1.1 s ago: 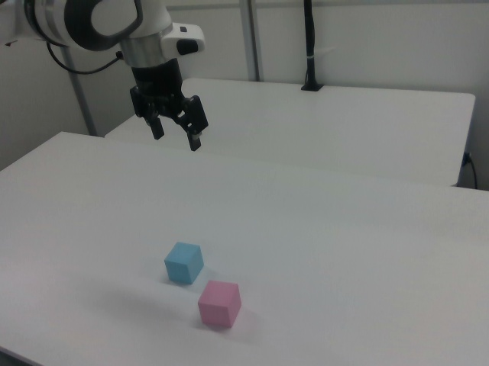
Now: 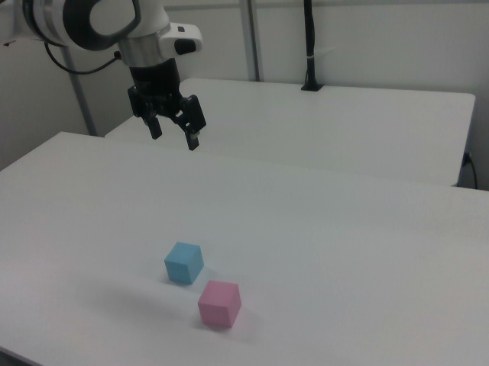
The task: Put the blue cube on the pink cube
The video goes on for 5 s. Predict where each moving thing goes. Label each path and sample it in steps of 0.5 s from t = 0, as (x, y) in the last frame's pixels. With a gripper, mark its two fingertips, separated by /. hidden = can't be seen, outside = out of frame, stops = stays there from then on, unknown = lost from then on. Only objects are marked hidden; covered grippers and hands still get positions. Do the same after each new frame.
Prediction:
blue cube: (184, 263) (184, 263) (184, 263) (184, 263) (184, 263) (183, 258) (180, 245) (191, 256) (204, 272) (213, 282) (214, 283)
gripper: (193, 148)/(159, 138) (200, 152)/(163, 147) (207, 195)/(164, 197) (198, 233)/(160, 230) (195, 254)/(161, 250) (193, 263)/(163, 258) (185, 248)/(165, 245) (209, 256)/(185, 254) (221, 275)/(197, 273) (226, 278)/(193, 276) (232, 265)/(191, 261)

